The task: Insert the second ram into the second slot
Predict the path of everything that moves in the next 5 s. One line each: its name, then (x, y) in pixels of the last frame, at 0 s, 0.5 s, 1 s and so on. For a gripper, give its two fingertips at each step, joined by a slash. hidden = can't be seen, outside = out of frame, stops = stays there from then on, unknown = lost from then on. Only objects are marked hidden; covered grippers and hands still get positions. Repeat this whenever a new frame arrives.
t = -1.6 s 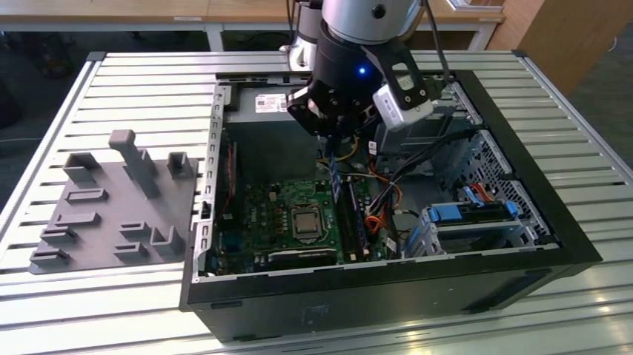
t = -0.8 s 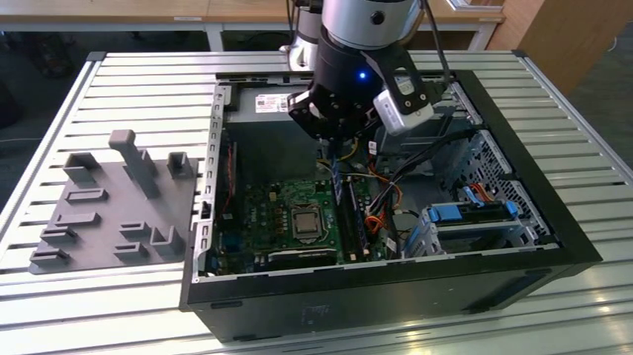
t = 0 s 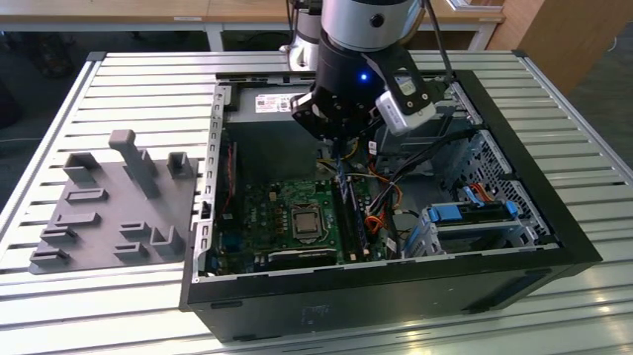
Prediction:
blue RAM stick: (342, 178) (342, 179) (342, 180) (342, 180) (342, 182) (341, 184) (341, 186) (340, 188) (340, 191) (339, 193) (340, 196)
gripper: (340, 153)/(337, 153) (340, 154)/(337, 154) (340, 154)/(337, 155) (339, 155)/(337, 155) (339, 157)/(336, 158) (339, 158)/(336, 158) (339, 159)/(336, 159) (338, 162)/(336, 162) (338, 165)/(335, 165) stops

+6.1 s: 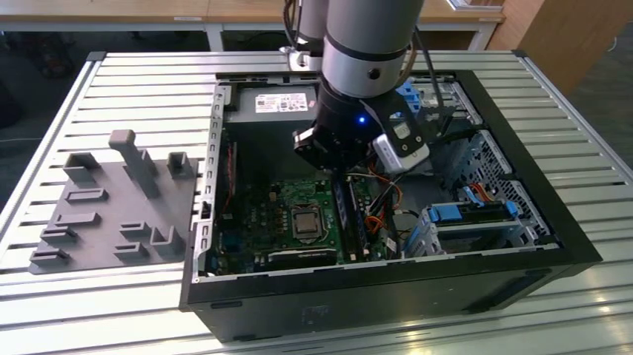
blue RAM stick: (341, 204) (343, 208) (344, 211) (344, 213) (344, 215) (344, 217) (344, 218) (344, 220) stops
gripper: (339, 180)/(336, 180) (340, 184)/(338, 184) (342, 186)/(339, 187) (342, 189)/(340, 189) (342, 192)/(339, 192) (343, 194)/(340, 194) (342, 197)/(340, 197) (343, 198)/(340, 199) stops

